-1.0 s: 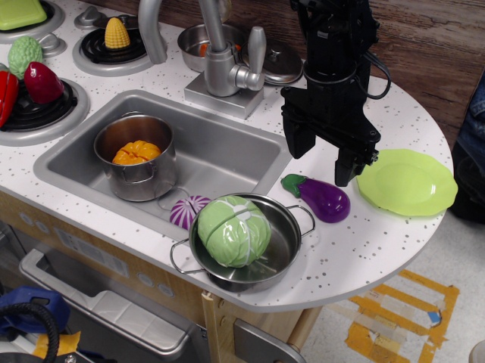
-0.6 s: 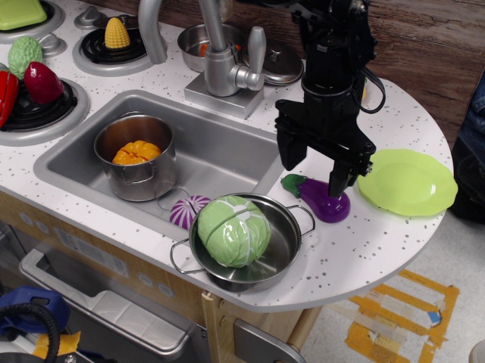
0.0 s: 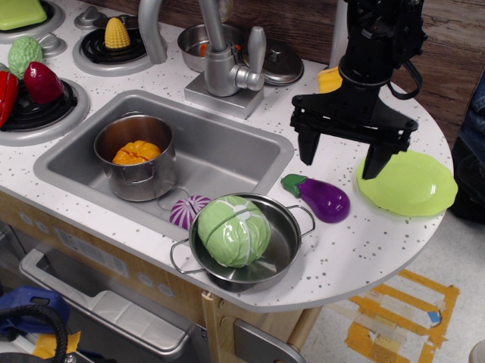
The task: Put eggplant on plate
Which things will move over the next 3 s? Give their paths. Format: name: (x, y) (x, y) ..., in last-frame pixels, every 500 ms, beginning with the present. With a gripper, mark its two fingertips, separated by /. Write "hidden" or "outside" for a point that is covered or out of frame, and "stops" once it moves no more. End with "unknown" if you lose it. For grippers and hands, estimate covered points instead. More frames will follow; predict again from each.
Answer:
purple toy eggplant: (321, 198) (321, 198) (321, 198) (320, 198) (322, 198) (351, 187) (394, 171)
black robot gripper: (308, 164)/(368, 178) (309, 185)/(369, 186) (308, 197)/(366, 194) (302, 207)/(360, 203) (305, 210)/(356, 208) (334, 197)/(380, 196) (376, 179)/(423, 181)

